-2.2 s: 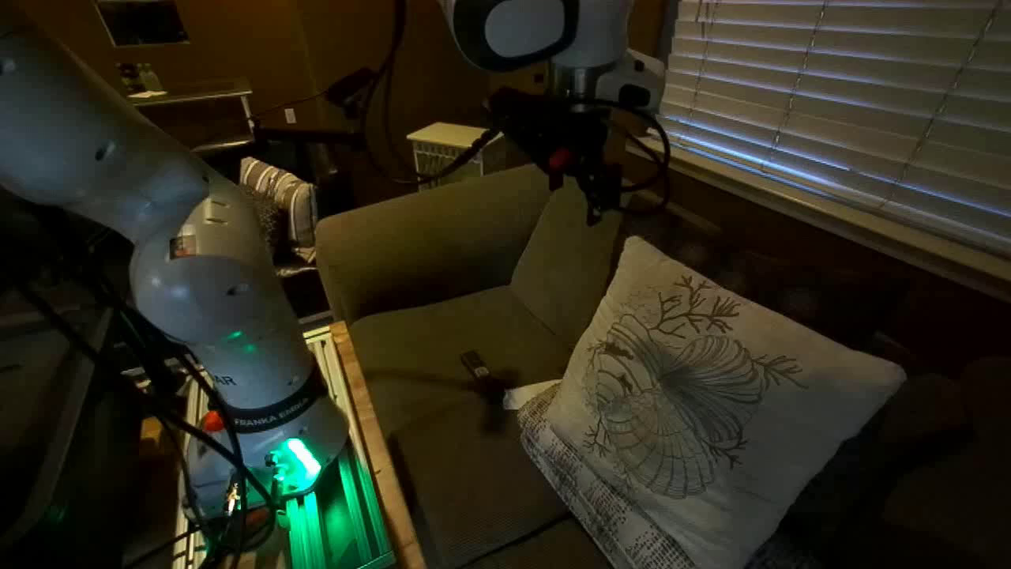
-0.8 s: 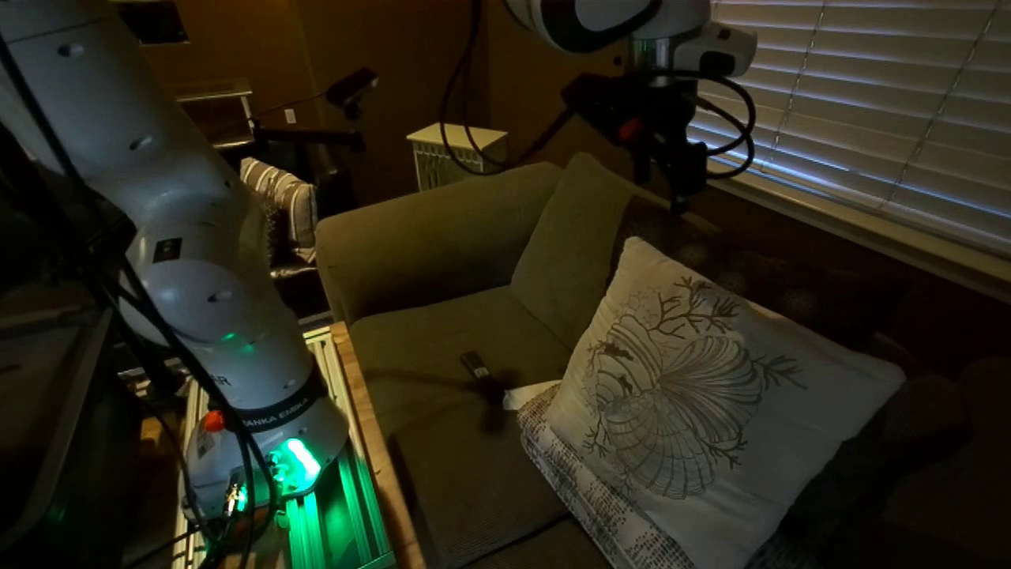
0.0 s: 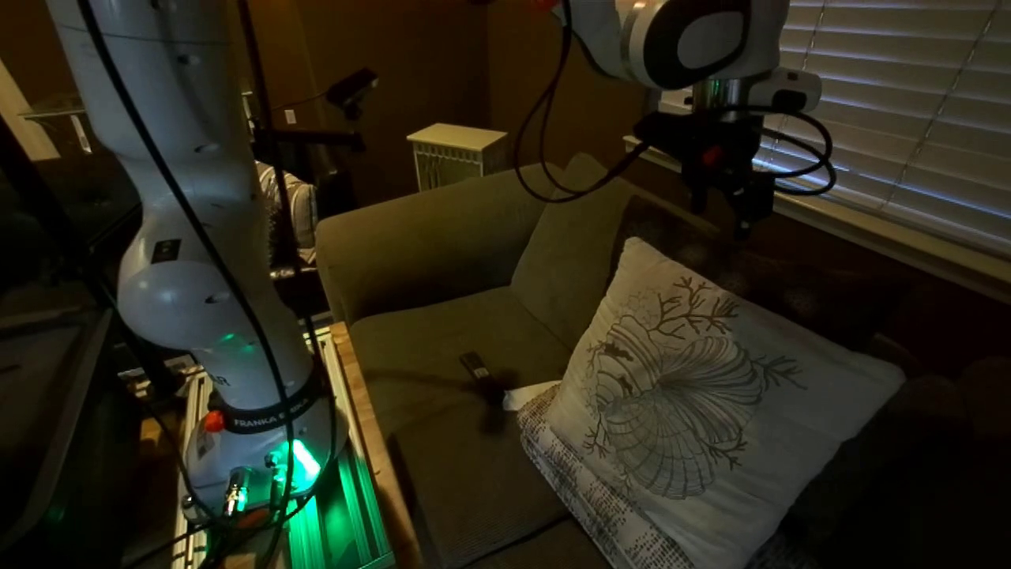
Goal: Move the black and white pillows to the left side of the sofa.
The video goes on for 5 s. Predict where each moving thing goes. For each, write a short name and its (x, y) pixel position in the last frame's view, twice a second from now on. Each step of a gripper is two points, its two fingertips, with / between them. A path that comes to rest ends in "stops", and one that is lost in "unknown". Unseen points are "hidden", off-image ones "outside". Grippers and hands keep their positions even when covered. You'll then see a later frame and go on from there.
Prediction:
gripper: (742, 238)/(702, 214) (743, 238)/(703, 214) (741, 244)/(703, 220) (748, 247)/(713, 222) (748, 257)/(718, 231) (745, 263)/(718, 237) (734, 270)/(718, 253) (732, 253)/(729, 249) (732, 244)/(731, 243) (743, 236)/(742, 236) (737, 229)/(736, 229)

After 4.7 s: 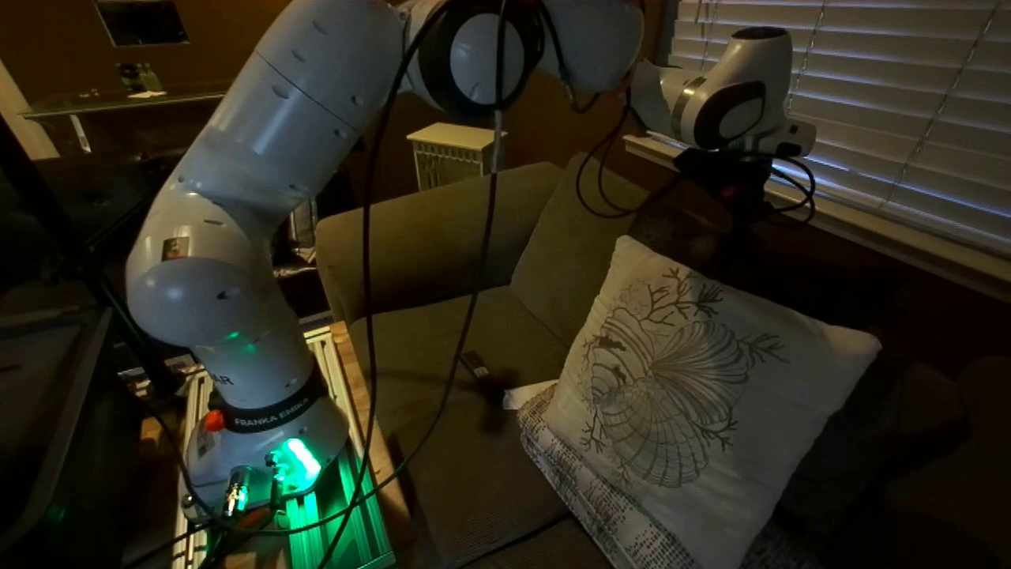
black dotted pillow: (739, 332) (736, 320) (728, 303) (714, 280) (692, 258) (681, 258) (673, 259) (655, 250) (644, 239) (629, 225) (614, 217)
white seashell pillow: (690, 386) (687, 384) (686, 384) (684, 384) (678, 381) (671, 380) (667, 382) (659, 381) (650, 380) (641, 381) (637, 386)
gripper: (742, 234)/(741, 233) (736, 225)/(735, 224) (727, 205)/(726, 204) (712, 179)/(711, 178) (685, 161)/(684, 161) (674, 162)/(674, 162) (662, 173)/(661, 172) (647, 169)/(646, 169) (648, 156)/(647, 156) (632, 145)/(631, 145) (614, 141)/(613, 141)

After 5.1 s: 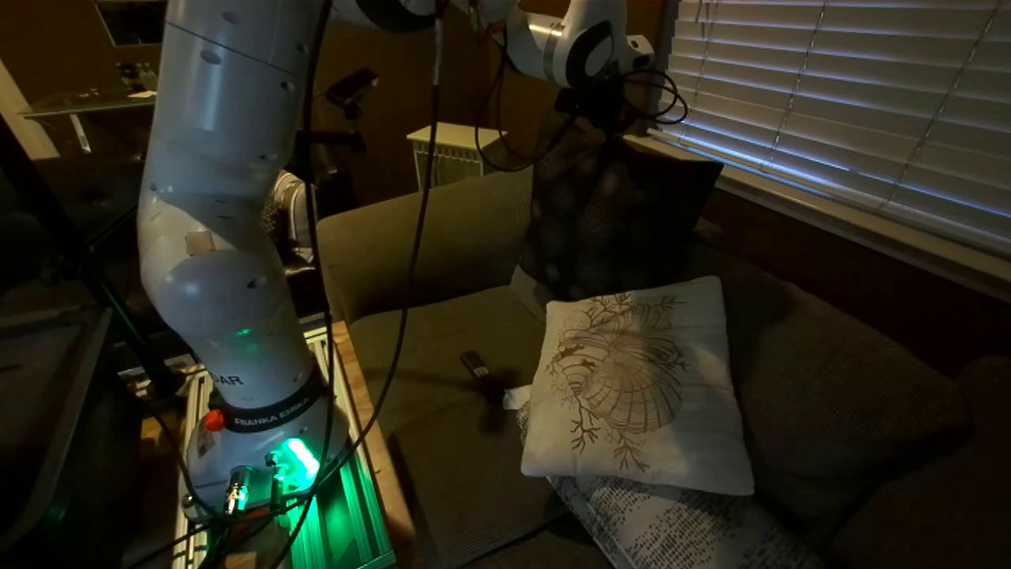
black dotted pillow: (613, 217) (612, 222) (599, 237) (587, 237) (579, 235) (573, 233) (568, 234) (564, 245) (554, 263) (547, 274) (545, 275)
gripper: (614, 141)/(613, 141) (613, 148)/(612, 148) (589, 166)/(588, 166) (573, 169)/(573, 169) (566, 161)/(565, 161) (565, 152)/(564, 152) (570, 164)/(569, 163) (572, 176)/(571, 176) (573, 182)/(571, 180) (598, 162)/(580, 153) (620, 172)/(589, 161)

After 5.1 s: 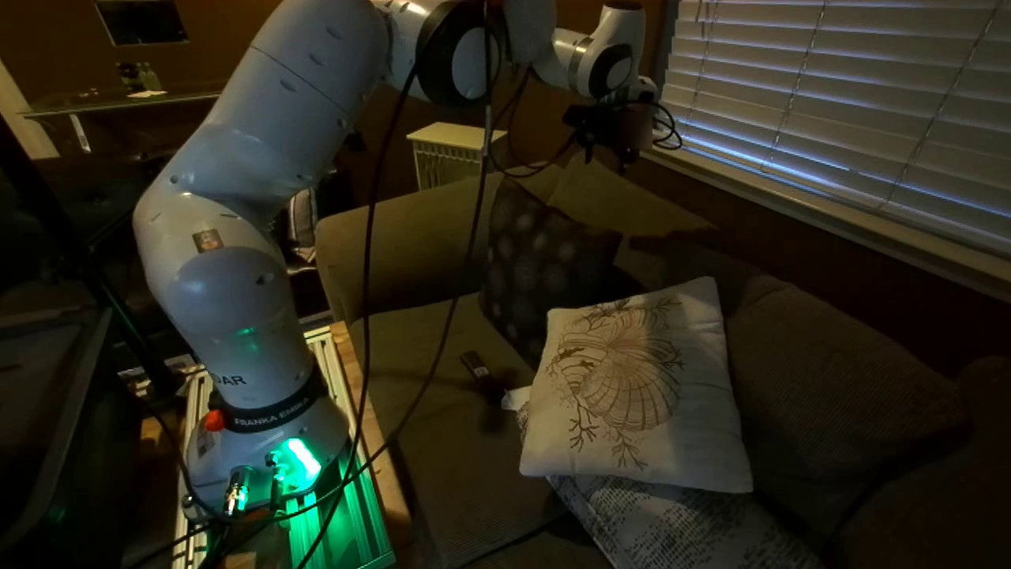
gripper: (622, 175)/(591, 164) (634, 198)/(606, 189) (633, 223)/(609, 212) (641, 228)/(618, 219) (658, 251)/(639, 244) (666, 269)/(648, 262) (668, 286)/(652, 276) (667, 302)/(652, 289) (659, 310)/(651, 302) (649, 304)/(648, 303) (635, 296)/(635, 295)

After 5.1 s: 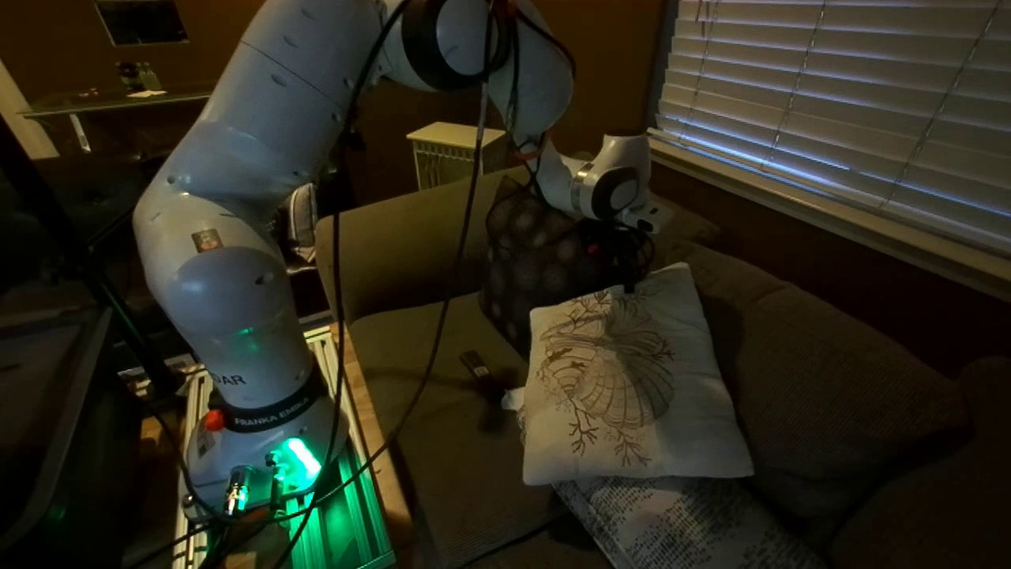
white seashell pillow: (624, 381) (611, 363) (591, 339) (583, 321) (578, 307) (578, 306) (566, 300) (548, 284) (538, 269) (534, 262) (530, 257)
gripper: (629, 292)/(629, 291) (604, 271)/(603, 270) (582, 246)/(582, 244) (581, 224)/(581, 223) (577, 219)/(577, 218) (577, 222)/(577, 220) (555, 214)/(555, 213) (541, 199)/(541, 197) (535, 185)/(535, 184) (538, 182)/(538, 181) (526, 175)/(526, 173)

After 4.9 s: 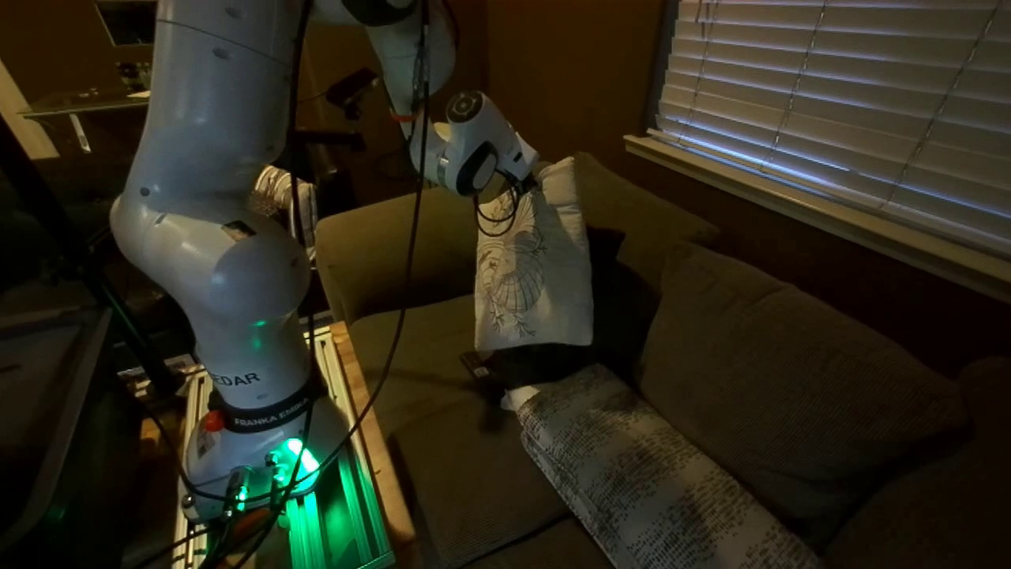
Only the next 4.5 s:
white seashell pillow: (534, 262) (518, 243) (514, 251) (513, 265) (515, 272) (512, 276) (511, 282) (510, 290) (506, 301) (504, 310)
gripper: (532, 182)/(532, 181) (518, 160)/(518, 159) (524, 174)/(524, 172) (528, 187)/(528, 185) (538, 196)/(538, 194) (536, 199)/(537, 197) (530, 206)/(531, 204) (539, 213)/(540, 212) (546, 223)/(552, 213) (546, 227)/(559, 200)

